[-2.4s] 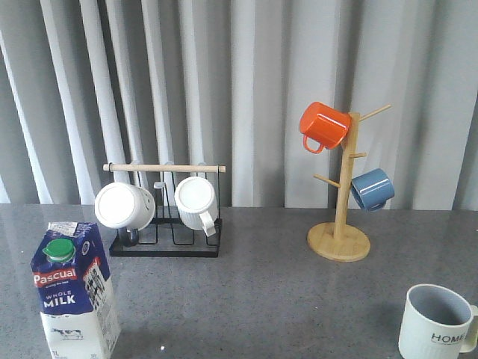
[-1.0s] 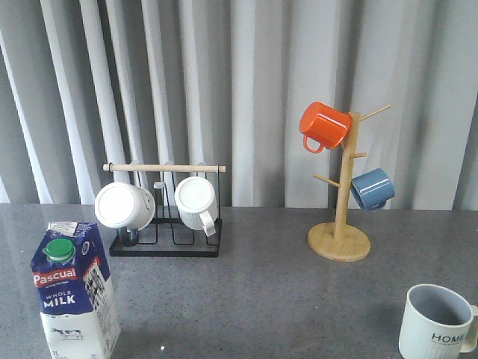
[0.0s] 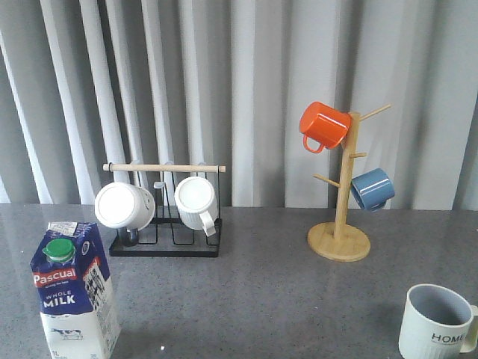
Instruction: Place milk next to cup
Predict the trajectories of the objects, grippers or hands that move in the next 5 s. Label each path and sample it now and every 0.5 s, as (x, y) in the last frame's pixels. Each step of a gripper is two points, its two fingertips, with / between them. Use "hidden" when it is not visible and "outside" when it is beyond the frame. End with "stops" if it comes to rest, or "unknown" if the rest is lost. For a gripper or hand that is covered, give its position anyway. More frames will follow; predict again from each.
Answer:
white HOME mug: (438, 323) (438, 323) (438, 323) (438, 323) (437, 323) (432, 321) (441, 319) (427, 305) (358, 283) (326, 306) (314, 318)
robot's right gripper: outside outside outside outside outside (473, 337)/outside outside (474, 313)/(476, 313) (404, 281)/(406, 281) (352, 303)/(354, 303) (352, 321)/(353, 321)

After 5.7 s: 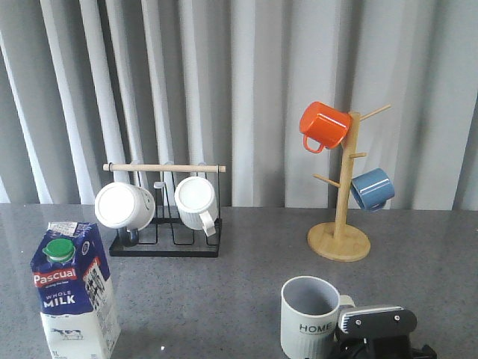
robot's right gripper: (340, 335)/(352, 334) (358, 350)/(380, 349) (385, 336)/(406, 330) (455, 306)/(472, 300) outside outside outside stops

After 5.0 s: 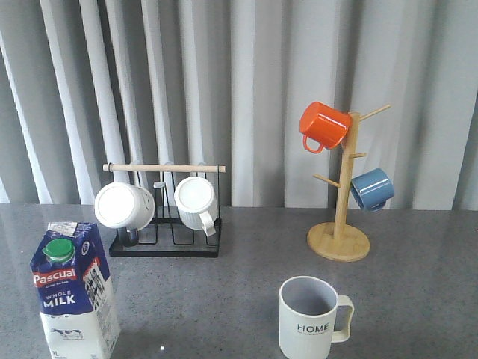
blue and white milk carton: (77, 293) (77, 293) (77, 293) (75, 292) (75, 292) (75, 292) (75, 292) (80, 293) (88, 290) (81, 281) (117, 274)
robot's left gripper: outside outside/(2, 344) (18, 313)/(70, 317) (46, 278)/(96, 282) (40, 282)/(91, 286) (20, 272)/(75, 275) (49, 254)/(100, 257) (50, 263)/(91, 263) (76, 263)/(100, 264) (50, 243)/(75, 243) (65, 235)/(89, 233)

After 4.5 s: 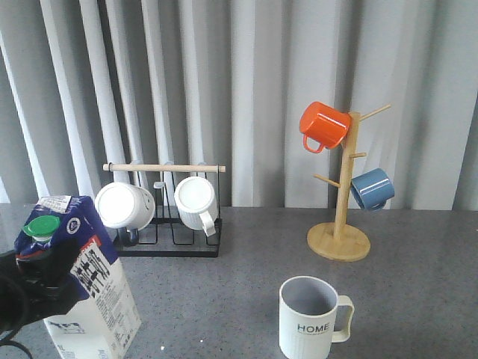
blue and white milk carton: (81, 280) (121, 273) (160, 267) (212, 279) (227, 290) (236, 292) stops
robot's left gripper: (49, 244)/(74, 244) (71, 234)/(95, 232) (140, 225)/(165, 225) (210, 238)/(236, 238) (214, 256)/(240, 255) (229, 261)/(255, 263) (235, 264)/(261, 266) (236, 264)/(261, 266) (231, 266)/(258, 267) (221, 278)/(274, 280) (211, 250)/(267, 249)

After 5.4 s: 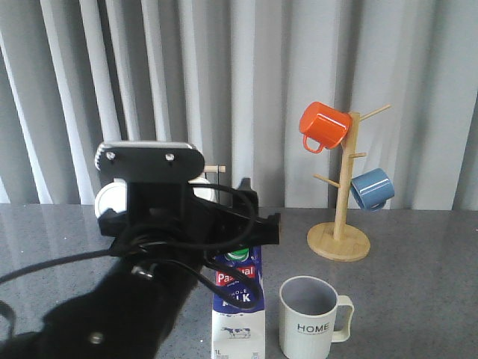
robot's left gripper: (186, 185)/(240, 185) (106, 115)/(106, 115) (90, 58)/(90, 58) outside outside outside outside outside outside outside outside

